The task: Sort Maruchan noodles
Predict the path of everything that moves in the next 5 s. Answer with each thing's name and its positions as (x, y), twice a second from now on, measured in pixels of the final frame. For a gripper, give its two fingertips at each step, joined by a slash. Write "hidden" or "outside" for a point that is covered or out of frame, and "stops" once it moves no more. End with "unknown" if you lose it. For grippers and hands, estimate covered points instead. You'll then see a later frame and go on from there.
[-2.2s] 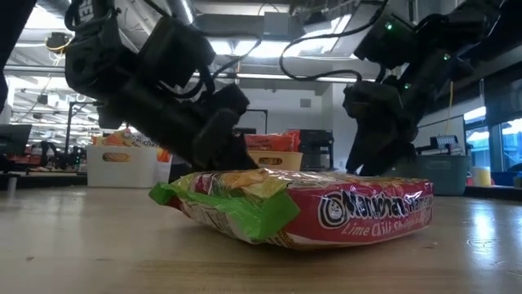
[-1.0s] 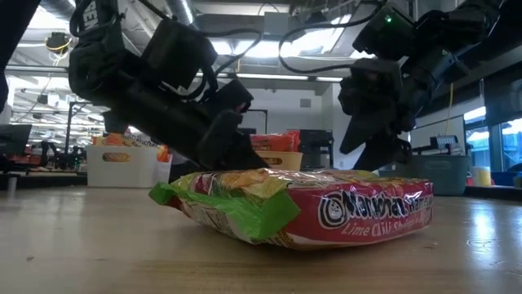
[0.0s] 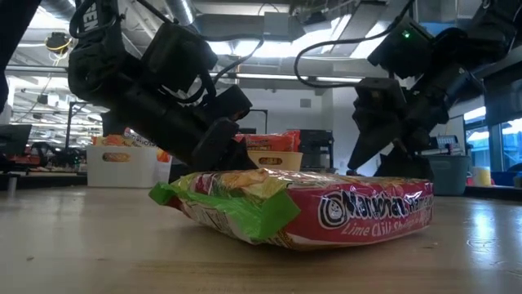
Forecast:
pink and green ramen packet: hidden hidden hidden (334, 181) (330, 172) (338, 145) (374, 102) (404, 121) (412, 146) (391, 148) (395, 150)
teal plastic basket: (425, 175) (425, 175) (425, 175) (425, 175) (425, 175) (425, 175) (425, 175) (425, 175) (426, 175) (404, 175) (401, 174)
robot's left gripper: (273, 192)/(278, 192) (293, 166)/(299, 164) (285, 188)/(290, 188) (284, 189)/(289, 190) (284, 189)/(290, 190) (283, 140)/(287, 137) (266, 121)/(269, 116) stops
robot's right gripper: (346, 163)/(362, 187) (343, 159)/(357, 184) (338, 161)/(353, 186) (316, 169)/(331, 196) (305, 161)/(314, 180) (316, 136)/(321, 150) (368, 91)/(369, 93) (396, 115)/(396, 112) (413, 148)/(410, 145) (387, 150)/(384, 148) (383, 153)/(382, 150)

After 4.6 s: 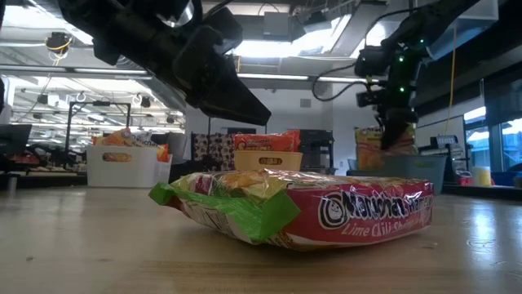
pink and green ramen packet: (386, 148) (397, 151) (389, 150) (375, 148) (370, 156) (368, 167) stops
pink and green ramen packet: (297, 208) (297, 208) (297, 208) (297, 208) (297, 208) (297, 208) (297, 208) (297, 208) (297, 208) (297, 208) (308, 208)
teal plastic basket: (398, 175) (402, 174) (392, 172) (384, 171) (386, 172) (385, 172) (382, 173) stops
robot's left gripper: (266, 121)/(269, 116) (266, 122)/(268, 118) (265, 123)/(267, 120) (265, 123)/(267, 120) (265, 123)/(268, 119) (266, 123)/(267, 119) (266, 123)/(268, 119) (265, 124)/(266, 120) (251, 119)/(247, 110) (160, 191)/(142, 172) (212, 242)/(209, 231)
robot's right gripper: (382, 146)/(380, 144) (391, 155)/(390, 153) (397, 153)/(396, 154) (371, 147)/(371, 148) (371, 159)/(368, 157) (367, 163)/(362, 159) (362, 158)/(357, 150) (357, 122)/(357, 119) (350, 63)/(337, 85) (381, 141)/(363, 154) (400, 181)/(376, 193)

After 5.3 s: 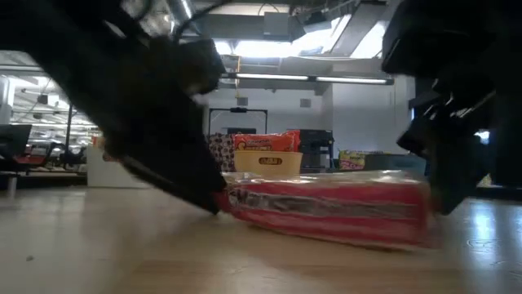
pink and green ramen packet: (325, 207) (341, 197) (357, 186) (359, 184) (358, 185) (354, 182) (323, 149) (297, 104) (352, 99) (375, 138) (377, 163)
robot's left gripper: (223, 208)/(234, 207) (236, 125)/(244, 109) (269, 205)/(282, 201) (261, 216)/(273, 215) (262, 214)/(273, 214) (262, 213)/(274, 214) (211, 170)/(193, 164) (201, 68)/(198, 65) (212, 79)/(210, 79) (208, 96)/(206, 98) (211, 94)/(210, 94)
robot's right gripper: (489, 177)/(437, 201) (416, 117)/(397, 144) (371, 156)/(370, 181) (385, 130)/(395, 190) (355, 144)/(379, 212) (314, 142)/(332, 205) (306, 140)/(305, 160) (296, 101)/(293, 104) (352, 96)/(352, 95) (379, 141)/(376, 139) (382, 169)/(378, 167)

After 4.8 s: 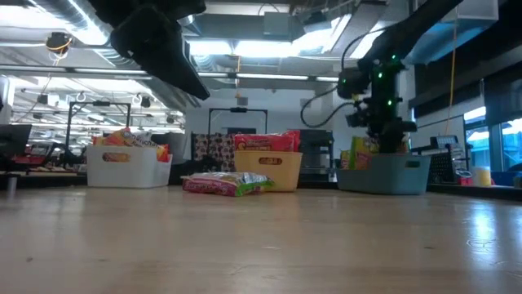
pink and green ramen packet: (227, 184) (227, 184) (227, 184) (227, 184) (227, 184) (227, 184) (229, 184) (239, 187) (247, 189) (246, 188) (240, 181)
robot's left gripper: (208, 96)/(207, 97) (211, 94)/(209, 94) (211, 94)/(210, 95) (211, 94)/(210, 95) (211, 94)/(210, 95) (218, 87)/(219, 86) (225, 139)/(234, 139) (244, 177)/(251, 175) (225, 122)/(232, 117) (218, 166)/(225, 167) (222, 178)/(229, 180)
robot's right gripper: (383, 159)/(379, 158) (375, 170)/(370, 166) (380, 168)/(375, 161) (378, 158)/(375, 149) (373, 156)/(371, 147) (370, 135)/(369, 127) (317, 115)/(314, 121) (311, 132)/(308, 137) (310, 138)/(304, 144) (303, 176)/(298, 176) (292, 194)/(286, 188)

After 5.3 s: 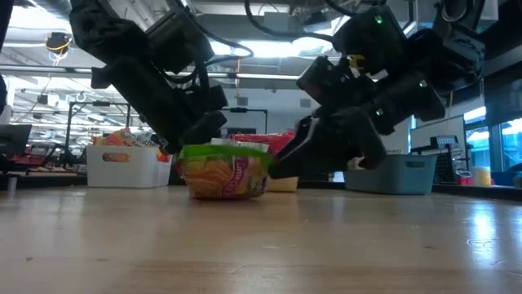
pink and green ramen packet: (225, 170) (243, 142) (252, 165) (254, 188) (250, 189) (245, 189) (243, 189) (245, 185) (244, 184) (243, 182) (240, 175)
robot's left gripper: (221, 180)/(229, 181) (223, 181)/(230, 179) (199, 139)/(203, 133) (235, 118)/(240, 107) (219, 180)/(224, 176) (212, 167)/(216, 166) (211, 154)/(214, 152) (202, 183)/(203, 186) (204, 182)/(204, 185) (207, 179)/(209, 181) (208, 176)/(209, 177)
robot's right gripper: (266, 167)/(263, 163) (237, 118)/(241, 117) (233, 102)/(238, 103) (280, 144)/(283, 138) (297, 184)/(295, 180) (288, 131)/(280, 135) (283, 128)/(285, 151) (270, 148)/(283, 185) (251, 151)/(268, 193) (221, 147)/(239, 192) (225, 160)/(232, 178)

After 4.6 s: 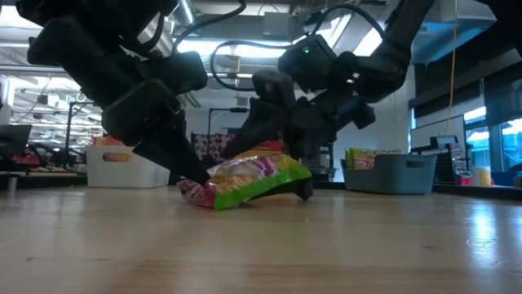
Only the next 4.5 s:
pink and green ramen packet: (243, 181) (239, 173) (302, 132) (364, 112) (389, 133) (391, 155) (390, 166) stops
robot's left gripper: (208, 179)/(209, 181) (207, 173)/(208, 174) (198, 117)/(195, 109) (204, 121)/(202, 115) (204, 120)/(202, 115) (204, 120)/(202, 115) (204, 120)/(202, 115) (204, 120)/(202, 115) (204, 120)/(202, 115) (213, 111)/(212, 104)
robot's right gripper: (222, 150)/(238, 191) (226, 157)/(232, 175) (285, 126)/(287, 136) (366, 108)/(365, 109) (391, 132)/(388, 129) (393, 166)/(390, 163) (399, 166)/(394, 158) (401, 162)/(394, 154) (399, 148)/(393, 138) (376, 93)/(371, 103)

